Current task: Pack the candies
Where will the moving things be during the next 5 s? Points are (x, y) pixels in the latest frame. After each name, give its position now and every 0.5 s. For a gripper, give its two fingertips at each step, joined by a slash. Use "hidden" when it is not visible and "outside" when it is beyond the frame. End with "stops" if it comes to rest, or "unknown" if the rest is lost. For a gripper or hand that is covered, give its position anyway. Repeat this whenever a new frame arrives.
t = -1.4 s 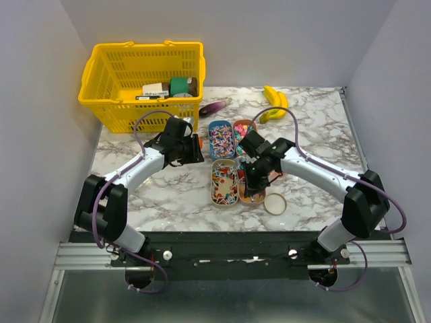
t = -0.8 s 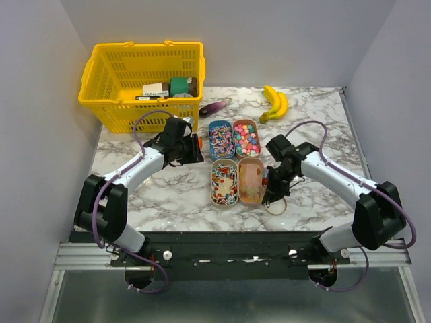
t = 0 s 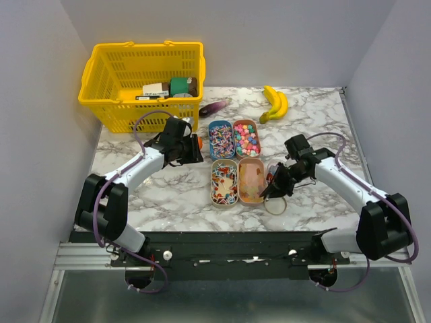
metal scoop: (271, 178) (270, 177) (270, 175) (269, 174) (266, 151) (240, 161) (237, 162) (234, 163) (237, 159) (249, 149) (252, 148)
robot's left gripper: (196, 160)/(203, 160) (195, 160)/(203, 160) (195, 160)/(202, 159) (195, 160)/(202, 159) (197, 155)/(208, 154) (204, 141)/(219, 141) (212, 142)/(224, 142) (215, 148)/(226, 149) (207, 150)/(223, 150) (186, 139)/(204, 138) (183, 144)/(202, 142)
robot's right gripper: (262, 196)/(263, 197) (260, 190)/(260, 191) (258, 188)/(259, 189) (257, 186)/(257, 187) (255, 168)/(255, 169) (240, 182)/(240, 182) (238, 182)/(239, 182) (238, 180)/(239, 179) (239, 173)/(240, 173) (256, 156)/(257, 156) (257, 161)/(258, 161)

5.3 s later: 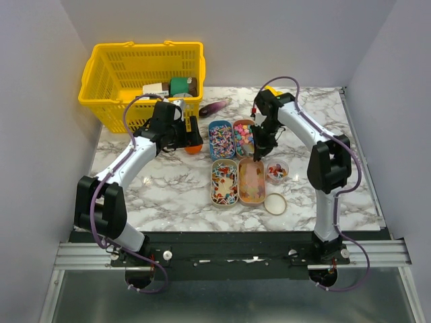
metal scoop: (251, 150) (249, 146) (248, 143) (249, 142) (251, 140) (252, 140) (254, 141) (255, 143) (258, 150) (264, 160) (268, 167)
robot's left gripper: (183, 144)/(202, 142) (181, 145)/(200, 143) (180, 146)/(199, 143) (179, 146)/(198, 143) (178, 146)/(197, 143) (178, 147)/(197, 144) (177, 147)/(196, 144) (177, 147)/(196, 144) (177, 148)/(196, 144) (178, 153)/(196, 148) (178, 155)/(196, 149)
robot's right gripper: (255, 161)/(256, 161) (249, 153)/(249, 153) (248, 151)/(249, 151) (248, 150)/(249, 150) (250, 149)/(250, 150) (253, 150)/(254, 150) (256, 152)/(257, 152) (257, 159)/(258, 159) (259, 166)/(260, 166) (268, 194)/(269, 194) (269, 196)/(270, 196)

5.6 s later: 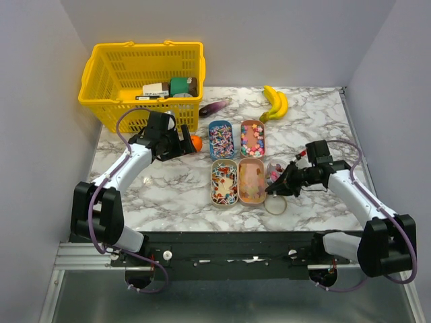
metal scoop: (273, 176) (274, 175) (272, 167) (260, 169) (258, 169) (254, 169) (249, 154) (252, 149) (255, 150) (256, 145) (258, 142)
robot's left gripper: (177, 156)/(195, 151) (177, 156)/(195, 151) (183, 151)/(201, 147) (227, 137)/(243, 139) (240, 149)/(254, 154) (236, 153)/(251, 158) (212, 135)/(232, 137) (188, 146)/(208, 146) (184, 145)/(204, 145) stops
robot's right gripper: (267, 191)/(267, 192) (265, 189)/(265, 190) (266, 183)/(266, 183) (256, 185)/(257, 186) (258, 183)/(258, 184) (256, 181)/(257, 181) (250, 169)/(251, 169) (255, 155)/(256, 156) (258, 159)/(258, 159) (256, 156)/(257, 156) (259, 152)/(260, 152)

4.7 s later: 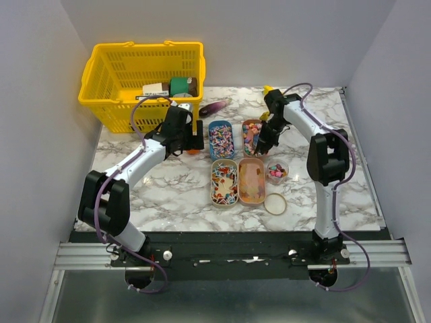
metal scoop: (257, 143) (259, 140) (261, 139) (264, 137) (270, 136) (270, 135) (272, 139) (276, 148) (276, 166) (271, 170) (271, 173)
pink tray of colorful star candies: (254, 139) (256, 138) (257, 138) (261, 137) (265, 137) stops
robot's right gripper: (256, 154)/(257, 155) (260, 152)/(261, 153) (262, 152)/(262, 152) (263, 150)/(264, 151) (266, 151)/(267, 152) (268, 152)/(269, 152) (269, 152)/(270, 152) (274, 153)/(275, 153) (275, 185)/(275, 185) (264, 187)/(264, 188) (261, 185)/(261, 186)

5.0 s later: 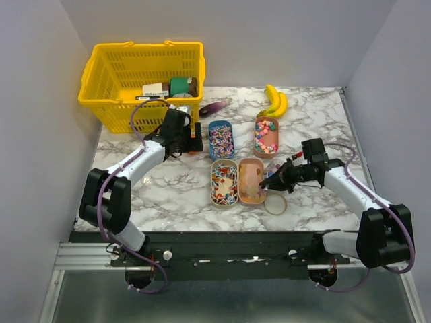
metal scoop: (271, 173) (269, 170) (258, 157) (230, 156) (224, 156) (221, 156) (220, 154) (226, 152) stops
robot's left gripper: (182, 147)/(202, 146) (182, 147)/(201, 146) (189, 141)/(208, 139) (197, 125)/(215, 124) (204, 136)/(218, 135) (204, 142)/(217, 141) (205, 145)/(218, 145) (200, 137)/(217, 135) (204, 137)/(217, 136) (203, 155)/(215, 154) (211, 156)/(217, 155)
robot's right gripper: (261, 185)/(261, 186) (260, 179)/(260, 180) (250, 166)/(250, 167) (228, 177)/(229, 177) (229, 176)/(230, 176) (228, 171)/(229, 171) (227, 156)/(228, 156) (235, 157)/(236, 157) stops

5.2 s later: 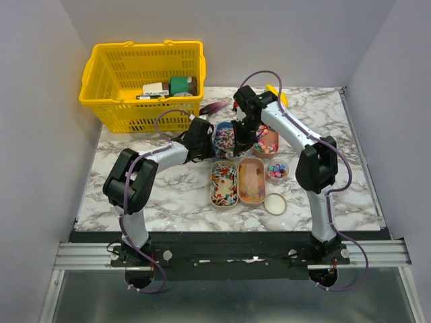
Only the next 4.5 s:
robot's right gripper: (235, 156)/(236, 156) (234, 159)/(234, 159) (230, 158)/(231, 158) (228, 158)/(228, 158) (234, 161)/(235, 161) (234, 156)/(235, 157) (231, 159)/(231, 159) (229, 160)/(229, 160) stops

